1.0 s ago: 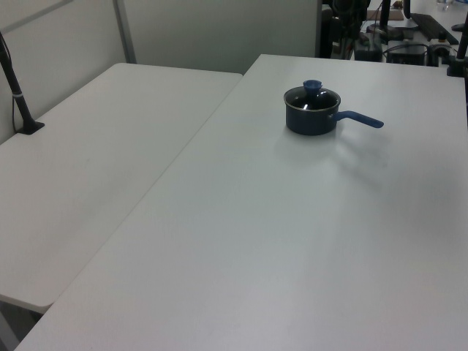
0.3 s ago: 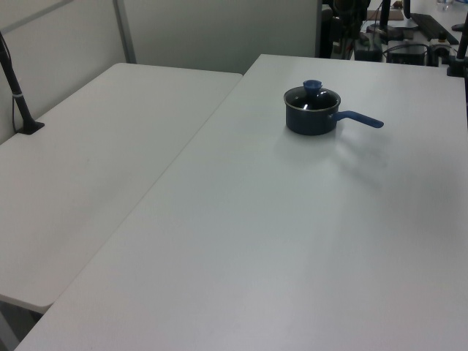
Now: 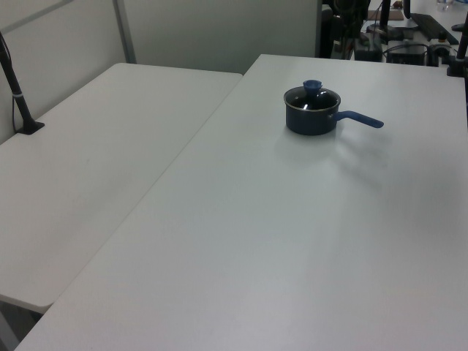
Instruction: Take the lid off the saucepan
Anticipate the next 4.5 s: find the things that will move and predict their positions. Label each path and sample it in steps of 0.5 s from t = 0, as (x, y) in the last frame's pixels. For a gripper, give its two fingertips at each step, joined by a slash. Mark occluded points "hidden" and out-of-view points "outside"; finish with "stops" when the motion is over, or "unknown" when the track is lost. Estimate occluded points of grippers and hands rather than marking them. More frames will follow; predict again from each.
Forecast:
glass lid with blue knob: (312, 97) (312, 97) (312, 97) (312, 97) (312, 92) (326, 71) (356, 80) (364, 94) (365, 100) (365, 100)
robot gripper: (338, 56)/(336, 48) (332, 63)/(331, 54) (318, 85)/(315, 74) (313, 92)/(313, 84) (311, 90)/(313, 83) (327, 68)/(327, 62) (358, 77)/(357, 71) (366, 92)/(365, 85) (368, 101)/(365, 89) (354, 84)/(351, 74)

